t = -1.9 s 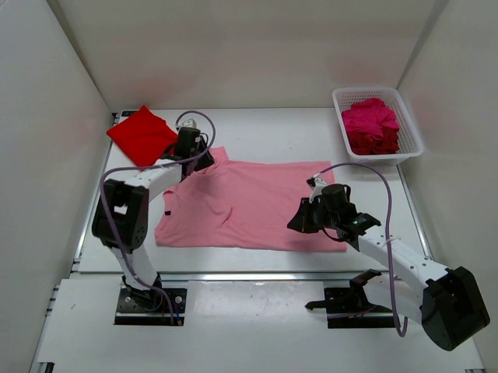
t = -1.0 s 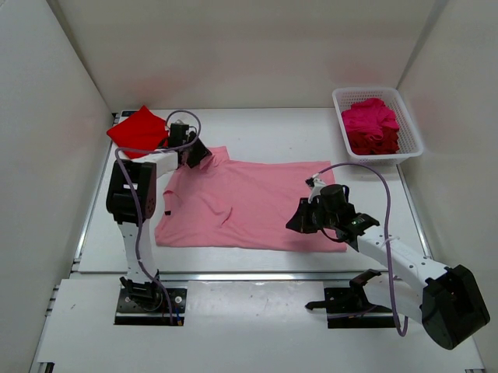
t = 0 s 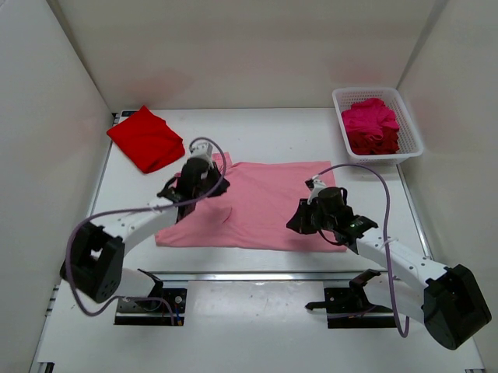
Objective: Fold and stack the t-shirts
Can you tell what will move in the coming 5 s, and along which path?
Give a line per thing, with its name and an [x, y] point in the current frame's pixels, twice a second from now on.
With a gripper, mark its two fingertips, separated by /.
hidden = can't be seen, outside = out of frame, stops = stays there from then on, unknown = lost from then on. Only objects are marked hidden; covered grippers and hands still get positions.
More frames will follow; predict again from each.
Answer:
robot's left gripper: [227, 183]/[227, 183] [217, 175]/[217, 175] [217, 171]/[217, 171] [209, 175]/[215, 165] [220, 152]/[220, 152] [224, 180]/[236, 173] [211, 168]/[215, 165] [214, 160]/[223, 155] [214, 166]/[224, 162] [218, 166]/[225, 164] [220, 166]/[225, 164]
robot's right gripper: [287, 226]/[287, 226] [302, 212]/[302, 212] [309, 202]/[309, 202] [301, 222]/[301, 222] [312, 212]/[312, 212] [311, 215]/[311, 215] [305, 217]/[305, 217] [305, 217]/[305, 217] [306, 216]/[306, 216] [306, 218]/[306, 218] [314, 212]/[314, 212]

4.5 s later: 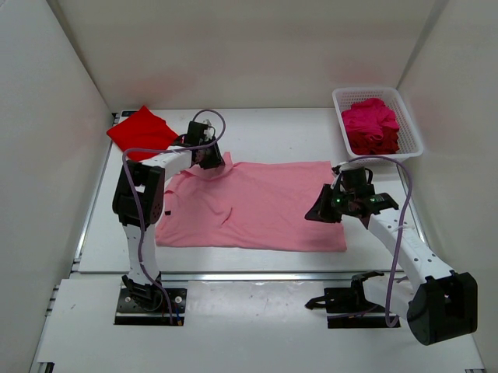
robot's left gripper: [218, 166]/[225, 164] [220, 166]/[225, 164] [220, 167]/[223, 166] [220, 167]/[220, 167] [217, 162]/[217, 162] [219, 160]/[219, 160] [221, 160]/[221, 160] [221, 159]/[221, 159] [209, 155]/[209, 155] [196, 165]/[196, 165] [190, 172]/[190, 172]
robot's right gripper: [306, 218]/[306, 218] [314, 212]/[314, 212] [315, 203]/[315, 203] [326, 186]/[328, 188] [329, 161]/[334, 163] [328, 158]/[333, 160] [325, 163]/[329, 165] [327, 162]/[329, 163] [328, 161]/[328, 161] [340, 181]/[340, 181] [336, 179]/[336, 179]

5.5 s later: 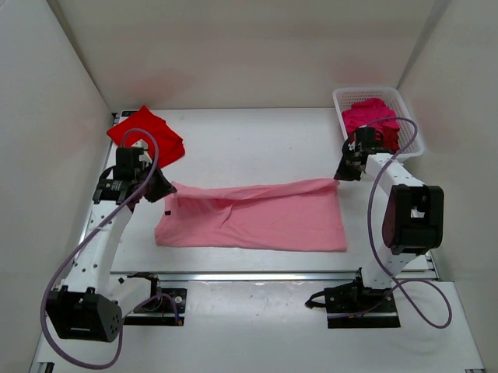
robot's left gripper: [176, 187]/[176, 187] [173, 220]/[173, 220] [168, 233]/[174, 229] [169, 207]/[177, 201] [170, 195]/[178, 188] [162, 199]/[171, 192] [172, 189]/[176, 185] [175, 184]/[176, 182] [175, 182]/[175, 181] [174, 183]/[176, 180] [168, 187]/[173, 180]
robot's right gripper: [336, 178]/[336, 178] [336, 185]/[336, 185] [335, 192]/[335, 192] [339, 202]/[343, 203] [305, 195]/[305, 195] [243, 195]/[245, 195] [220, 206]/[227, 204] [219, 216]/[226, 214] [226, 216]/[226, 216] [236, 225]/[236, 225] [230, 206]/[236, 204]

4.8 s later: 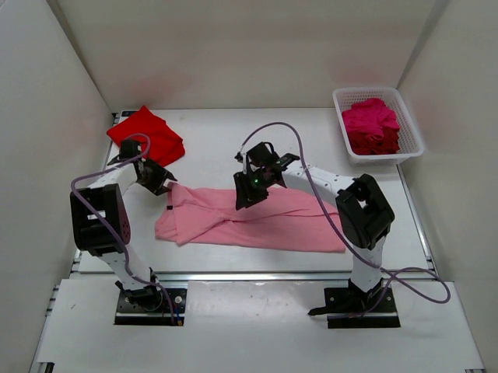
robot's left gripper: [170, 190]/[176, 180] [173, 187]/[175, 184] [175, 186]/[175, 186] [174, 183]/[174, 183] [170, 187]/[175, 180] [191, 186]/[197, 181] [190, 216]/[196, 211] [186, 218]/[192, 213] [177, 228]/[182, 223] [177, 225]/[182, 220] [171, 212]/[176, 207]
robot's right gripper: [237, 210]/[243, 209] [212, 208]/[219, 206] [217, 216]/[217, 216] [230, 243]/[231, 242] [230, 226]/[230, 226] [228, 230]/[228, 230] [222, 198]/[224, 197] [228, 197]/[234, 195] [233, 191]/[233, 191] [237, 186]/[241, 186] [235, 196]/[240, 195]

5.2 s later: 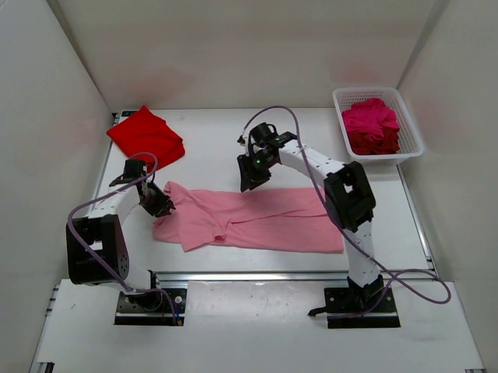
robot's left gripper: [170, 213]/[175, 208] [167, 210]/[173, 204] [165, 205]/[172, 198] [173, 202]/[176, 199] [170, 204]/[176, 198] [177, 202]/[177, 202] [169, 189]/[169, 189] [164, 201]/[172, 194] [190, 191]/[193, 188] [193, 230]/[197, 227] [191, 218]/[197, 214]
robot's right gripper: [244, 191]/[249, 190] [329, 203]/[336, 207] [333, 211]/[339, 215] [330, 211]/[335, 215] [330, 210]/[334, 214] [331, 212]/[331, 212] [335, 213]/[335, 213] [336, 214]/[338, 215] [333, 206]/[334, 206] [329, 214]/[329, 214] [319, 201]/[321, 202]

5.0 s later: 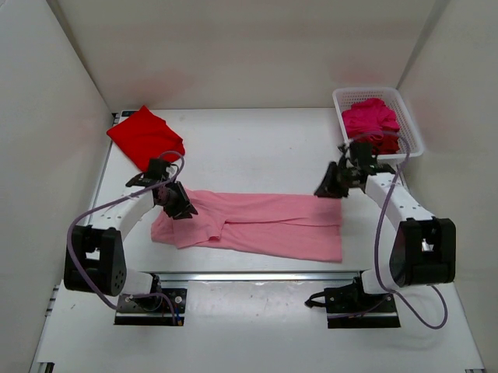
robot's left gripper: [191, 216]/[197, 212] [187, 235]/[193, 230] [185, 236]/[190, 231] [183, 236]/[189, 231] [182, 232]/[187, 227] [177, 211]/[185, 203] [186, 191]/[193, 183] stops
robot's right gripper: [314, 195]/[315, 195] [222, 171]/[226, 171] [206, 188]/[212, 187] [199, 195]/[199, 195] [218, 171]/[223, 173] [222, 178]/[223, 178] [294, 131]/[296, 131] [320, 211]/[326, 213] [335, 210]/[341, 214] [337, 223]/[338, 223] [335, 226]/[335, 226]

